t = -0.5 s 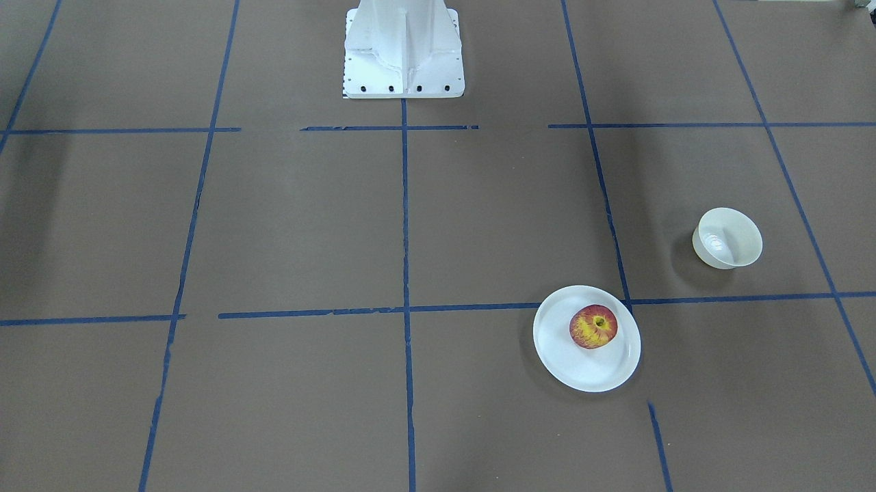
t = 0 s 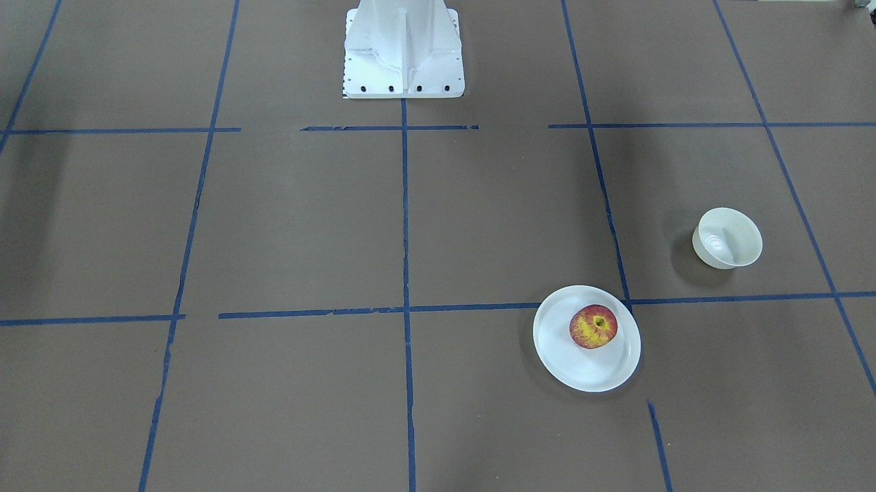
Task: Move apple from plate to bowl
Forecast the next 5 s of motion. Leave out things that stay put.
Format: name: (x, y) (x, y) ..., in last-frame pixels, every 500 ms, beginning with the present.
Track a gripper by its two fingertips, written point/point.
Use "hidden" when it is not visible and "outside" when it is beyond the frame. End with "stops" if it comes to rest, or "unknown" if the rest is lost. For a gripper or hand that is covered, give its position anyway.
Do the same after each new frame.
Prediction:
red and yellow apple: (593, 327) (593, 327) (593, 327) (593, 327) (593, 327) (593, 327) (593, 327) (593, 327) (598, 323) (640, 293) (683, 264)
robot's left gripper: outside outside/(839, 181) (736, 215)/(682, 210) (649, 266)/(596, 268) (641, 310)/(590, 313) (633, 317)/(584, 320) (623, 319)/(575, 322) (617, 325)/(570, 328) (611, 326)/(566, 328) (635, 330)/(599, 331) (684, 278)/(648, 279)

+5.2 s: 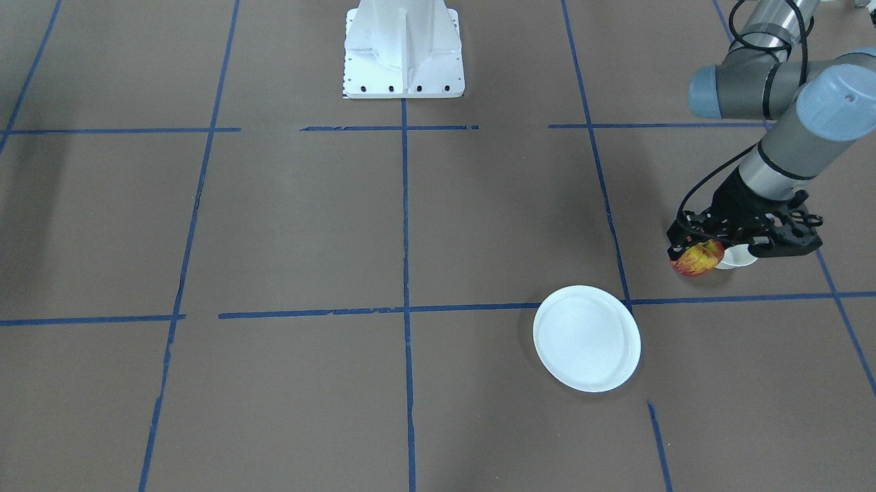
red and yellow apple: (697, 254) (715, 238) (732, 224) (731, 231) (725, 236) stops
robot's left gripper: (706, 257)/(670, 259) (737, 223)/(703, 226) (743, 225)/(710, 228) (745, 231)/(711, 233) (749, 228)/(705, 230) (781, 230)/(729, 227) (861, 221)/(805, 207) outside outside stops

